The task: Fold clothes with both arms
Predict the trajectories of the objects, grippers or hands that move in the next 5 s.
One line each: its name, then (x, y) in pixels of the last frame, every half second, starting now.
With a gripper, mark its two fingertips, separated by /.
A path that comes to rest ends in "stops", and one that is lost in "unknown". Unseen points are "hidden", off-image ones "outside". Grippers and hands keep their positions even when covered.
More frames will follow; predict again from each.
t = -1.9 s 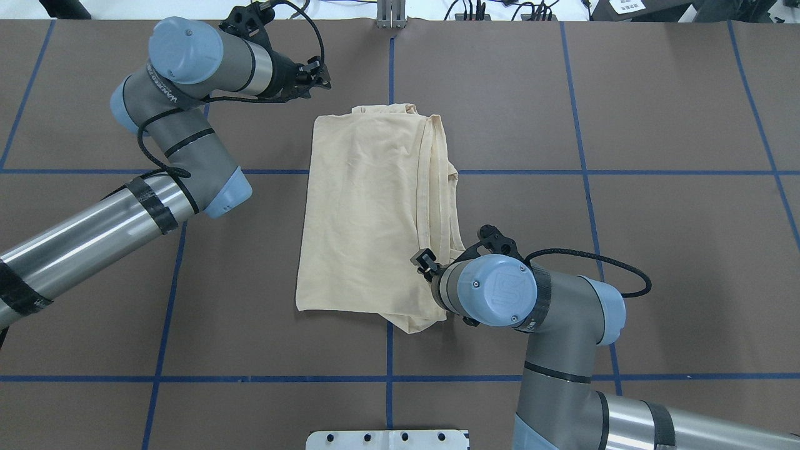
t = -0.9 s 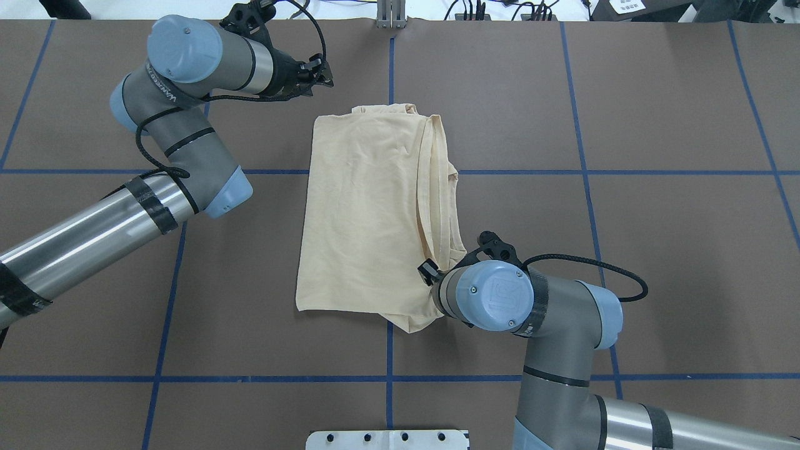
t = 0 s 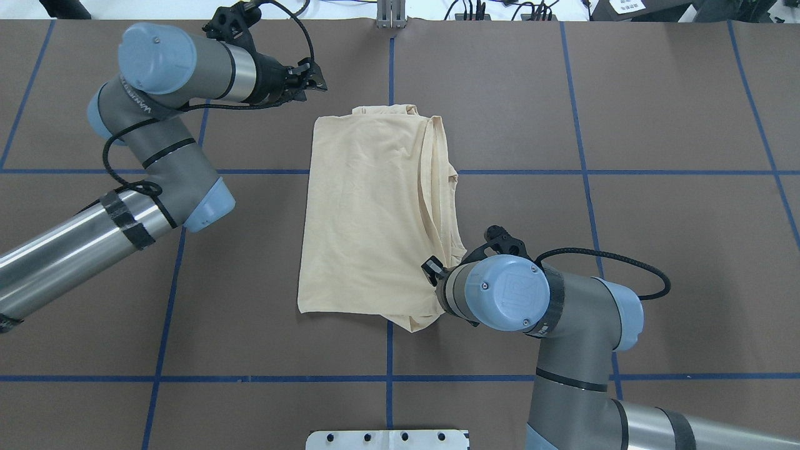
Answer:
cream shirt: (379, 217) (380, 219) (380, 219) (380, 219) (380, 219) (380, 219) (380, 219) (381, 220) (387, 233) (391, 206) (387, 192)
robot's left gripper: (306, 97)/(325, 88) (303, 175)/(321, 162) (303, 258)/(318, 242) (299, 293)/(313, 276) (292, 304)/(307, 288) (296, 309)/(310, 294) (305, 314)/(311, 308) (314, 313)/(314, 313) (323, 320)/(323, 320) (326, 250)/(326, 250) (319, 157)/(319, 157)
robot's right gripper: (441, 291)/(442, 292) (442, 294)/(443, 295) (441, 294)/(442, 295) (441, 293)/(442, 294) (442, 294)/(443, 295) (442, 294)/(443, 295) (442, 293)/(443, 294) (441, 293)/(442, 294) (453, 290)/(454, 291) (457, 211)/(458, 212) (431, 164)/(431, 166)

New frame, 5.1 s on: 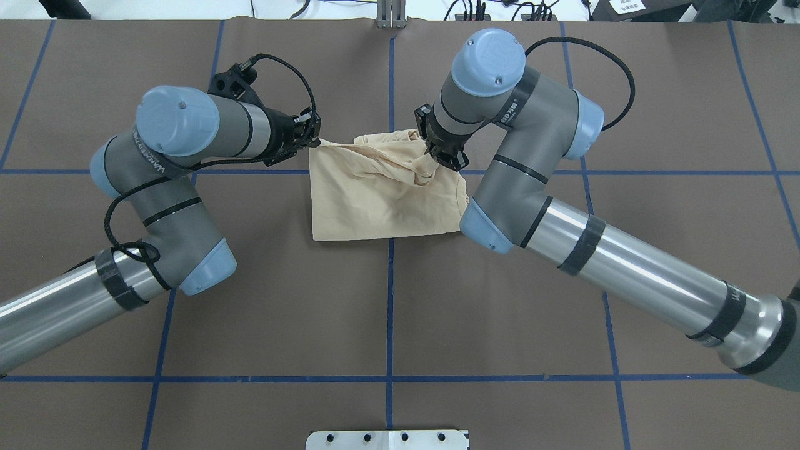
cream shirt: (386, 189) (386, 183) (385, 178) stops
robot's left gripper: (317, 143)/(317, 143) (301, 112)/(305, 109) (285, 105)/(304, 91) (230, 95)/(250, 88) (108, 78)/(129, 81) outside outside outside outside outside outside
robot's right gripper: (430, 156)/(430, 157) (437, 105)/(445, 113) (438, 67)/(469, 95) (476, 56)/(512, 82) (624, 53)/(668, 67) (794, 65)/outside outside outside outside (796, 102)/outside (799, 108)/outside

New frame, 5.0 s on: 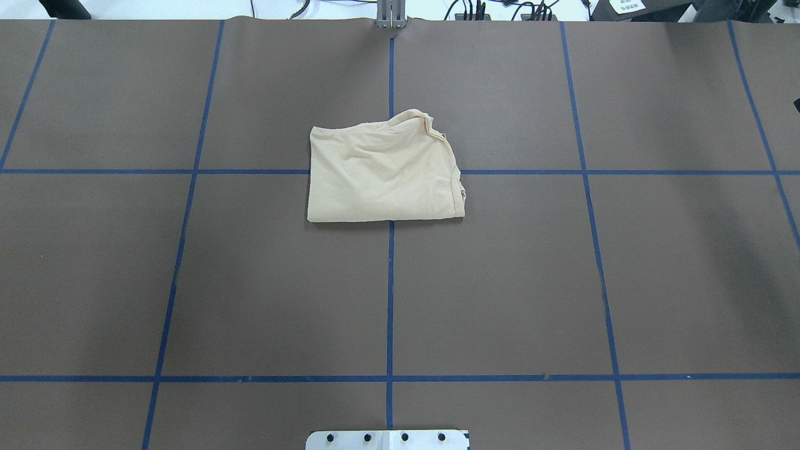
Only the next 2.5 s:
robot's right gripper: (799, 108)/outside (799, 108)/outside outside outside outside outside

